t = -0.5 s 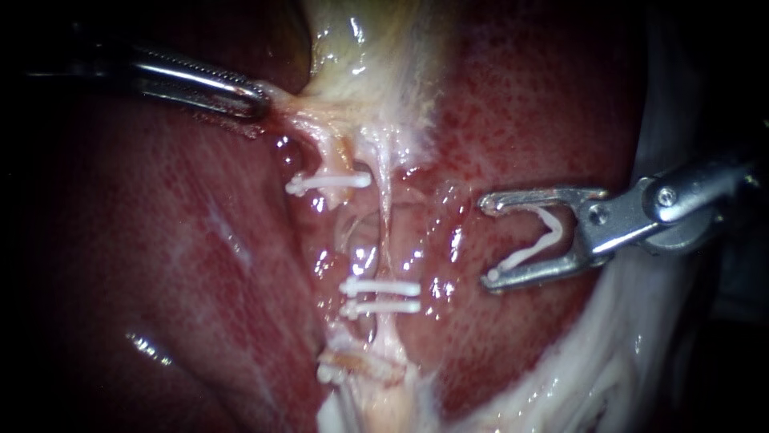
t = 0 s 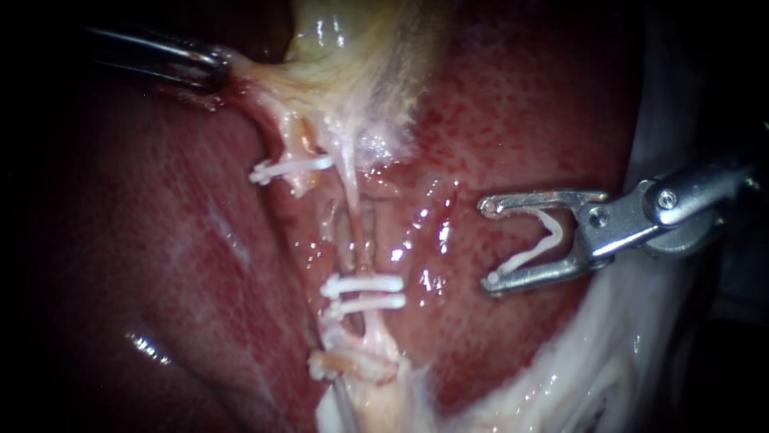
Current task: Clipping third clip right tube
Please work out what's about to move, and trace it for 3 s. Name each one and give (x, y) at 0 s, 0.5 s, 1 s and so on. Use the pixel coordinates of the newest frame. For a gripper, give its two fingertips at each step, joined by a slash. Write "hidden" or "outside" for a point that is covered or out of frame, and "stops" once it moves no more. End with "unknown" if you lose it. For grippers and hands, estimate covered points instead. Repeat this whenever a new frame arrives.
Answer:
white surgical clip: (527, 237) (465, 231) (403, 225) (367, 220) (370, 217) (365, 207) (358, 198)
right gripper: (481, 206)/(483, 287) (421, 205)/(419, 275) (360, 204)/(355, 263) (324, 200)/(317, 255) (324, 193)/(317, 250) (319, 198)/(314, 228) (310, 195)/(309, 207)

